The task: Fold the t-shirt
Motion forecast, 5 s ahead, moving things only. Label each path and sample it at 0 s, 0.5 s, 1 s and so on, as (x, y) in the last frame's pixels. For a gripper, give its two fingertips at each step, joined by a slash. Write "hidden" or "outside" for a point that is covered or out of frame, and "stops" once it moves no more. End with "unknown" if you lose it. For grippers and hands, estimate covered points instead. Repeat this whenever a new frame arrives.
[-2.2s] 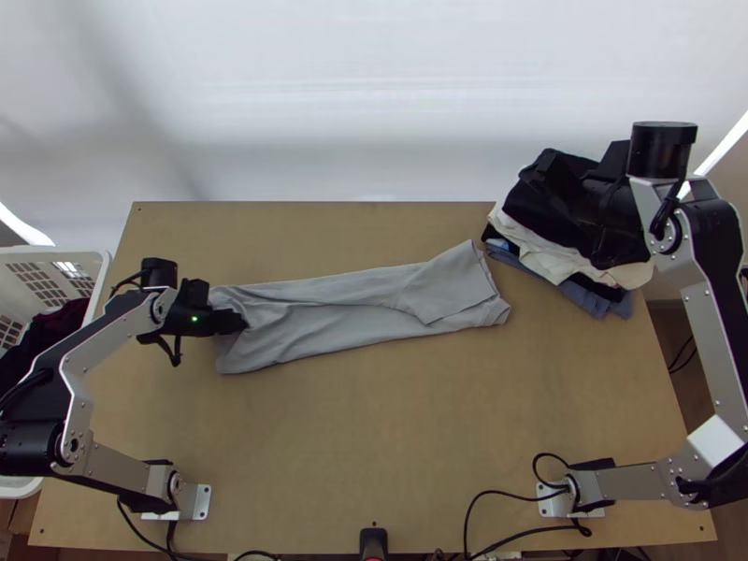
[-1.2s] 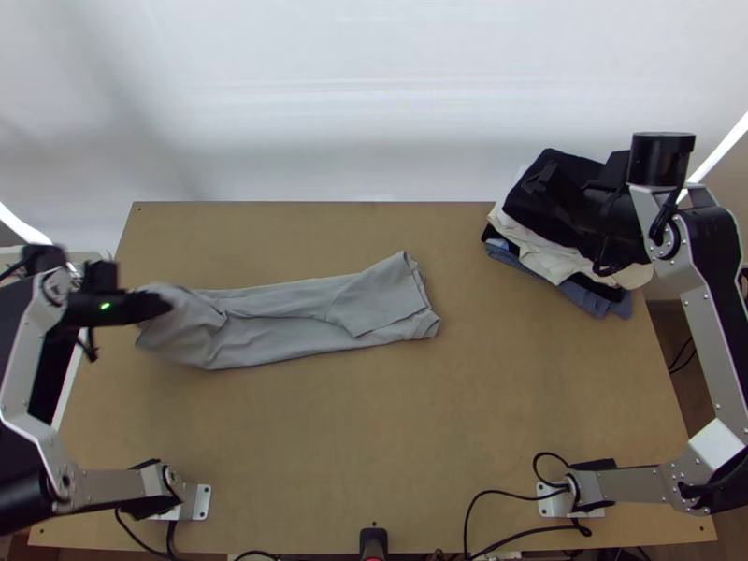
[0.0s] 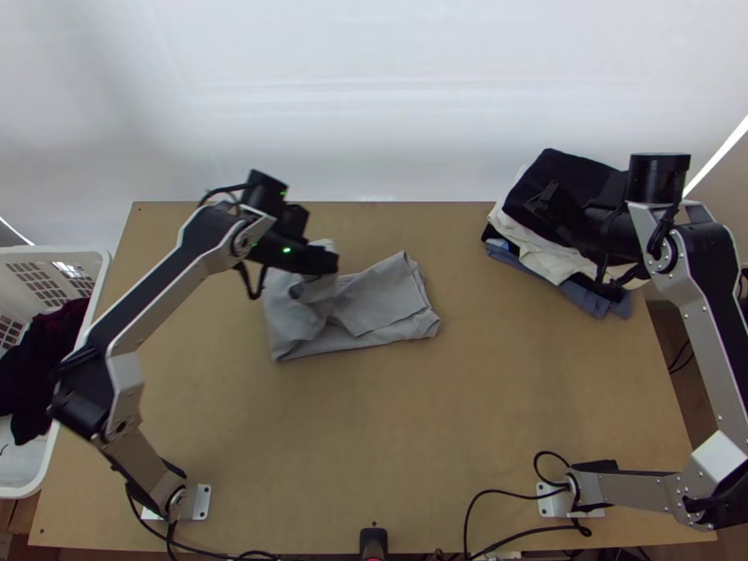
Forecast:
light grey t-shirt: (344, 303) (356, 302) (363, 303) stops
robot's left gripper: (340, 268)/(340, 268) (394, 272)/(394, 272) (421, 244)/(421, 244) (396, 224)/(396, 224) (346, 196)/(346, 196) (321, 188)/(321, 188) (299, 179)/(299, 179) (298, 179)/(298, 179) stops
robot's right gripper: (542, 212)/(542, 212) (539, 222)/(539, 222) (506, 247)/(506, 247) (485, 250)/(485, 250) (452, 279)/(452, 279) (431, 281)/(431, 281) (414, 272)/(414, 272) (412, 240)/(412, 240) (429, 241)/(429, 241) (440, 266)/(440, 266) (421, 276)/(421, 276)

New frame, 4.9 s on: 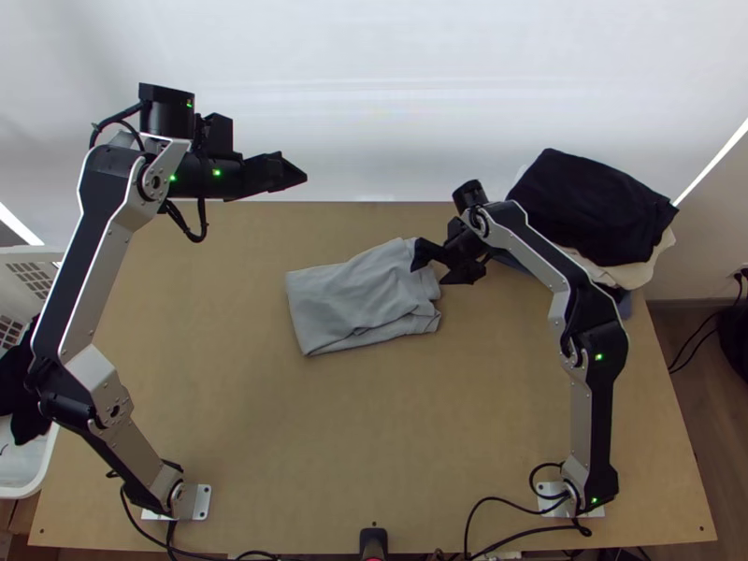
light grey t-shirt: (363, 298) (363, 298) (359, 299) (360, 286) (446, 192) (524, 118) (562, 125) (567, 149) (575, 174) (580, 187) (583, 190)
robot's left gripper: (293, 179)/(293, 179) (292, 180)/(292, 180) (292, 180)/(292, 180) (292, 180)/(292, 180) (292, 180)/(292, 180) (291, 179)/(291, 179) (291, 179)/(291, 179) (286, 174)/(286, 174) (286, 174)/(286, 174) (286, 174)/(286, 174) (274, 163)/(274, 163)
robot's right gripper: (424, 274)/(424, 274) (416, 284)/(416, 284) (390, 298)/(390, 298) (380, 294)/(380, 294) (436, 169)/(436, 169) (557, 86)/(557, 86) (591, 98)/(591, 98) (600, 124)/(600, 124) (616, 154)/(616, 154) (709, 177)/(709, 177) (718, 90)/(718, 90)

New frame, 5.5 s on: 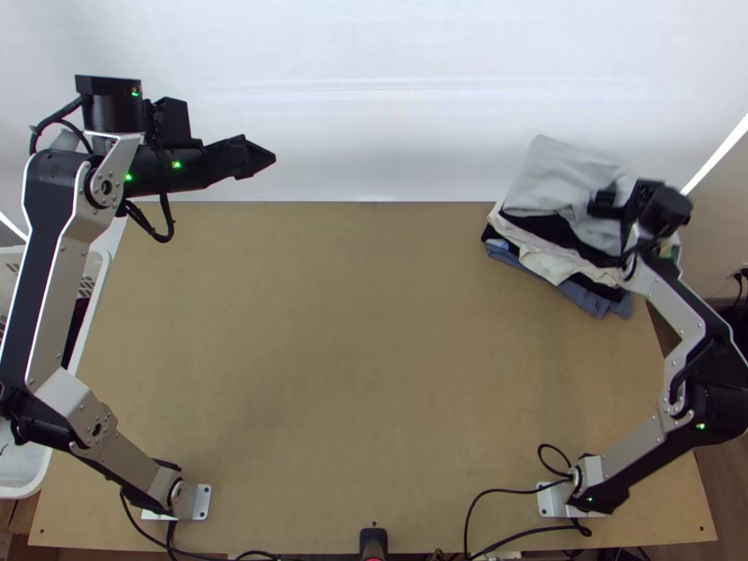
light grey t-shirt: (586, 194) (587, 195) (590, 196) (595, 196) (601, 196) (605, 198) (605, 201) (604, 203) stops
robot's left gripper: (261, 159)/(261, 159) (234, 151)/(234, 151) (166, 135)/(166, 135) (120, 135)/(120, 135) (118, 137)/(118, 137) (118, 137)/(118, 137) (111, 135)/(111, 135) (105, 135)/(105, 135) (99, 135)/(99, 135) (14, 114)/(14, 114) outside
robot's right gripper: (639, 180)/(639, 180) (659, 162)/(659, 162) (623, 152)/(623, 152) (619, 169)/(619, 169) (629, 172)/(629, 172) (691, 185)/(691, 185) (658, 167)/(658, 167) (623, 124)/(623, 124) (598, 141)/(598, 141) outside outside

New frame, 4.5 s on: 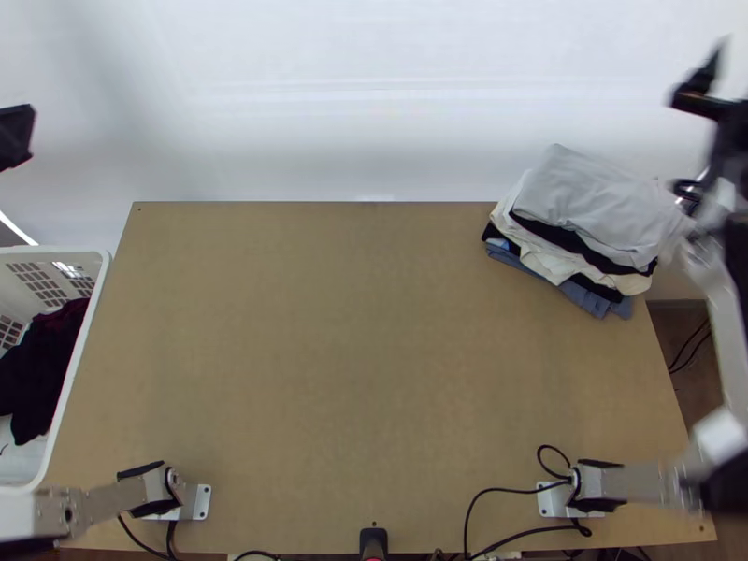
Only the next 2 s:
robot's left gripper: (14, 114)/(14, 114) outside (60, 345)/(60, 345) (98, 358)/(98, 358) (98, 359)/(98, 359)
robot's right gripper: outside outside (629, 317)/(629, 317) (593, 336)/(593, 336) (593, 336)/(593, 336)

